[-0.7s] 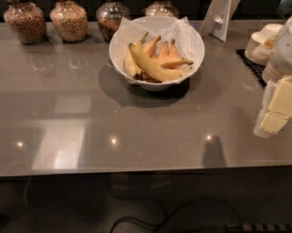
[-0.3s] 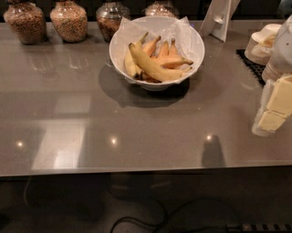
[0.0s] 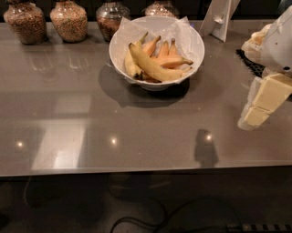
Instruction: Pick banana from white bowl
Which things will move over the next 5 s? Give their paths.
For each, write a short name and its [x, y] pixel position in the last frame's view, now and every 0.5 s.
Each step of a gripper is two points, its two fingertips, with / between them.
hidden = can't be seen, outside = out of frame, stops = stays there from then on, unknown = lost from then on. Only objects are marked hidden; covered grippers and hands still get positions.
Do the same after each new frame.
robot gripper: [245, 126]/[245, 47] [210, 104]/[219, 33] [187, 89]/[203, 23] [175, 82]/[194, 16] [165, 85]/[182, 21] [155, 78]/[167, 37] [151, 76]/[162, 44] [152, 77]/[162, 48] [153, 78]/[162, 51] [153, 78]/[162, 54] [152, 79]/[161, 57]

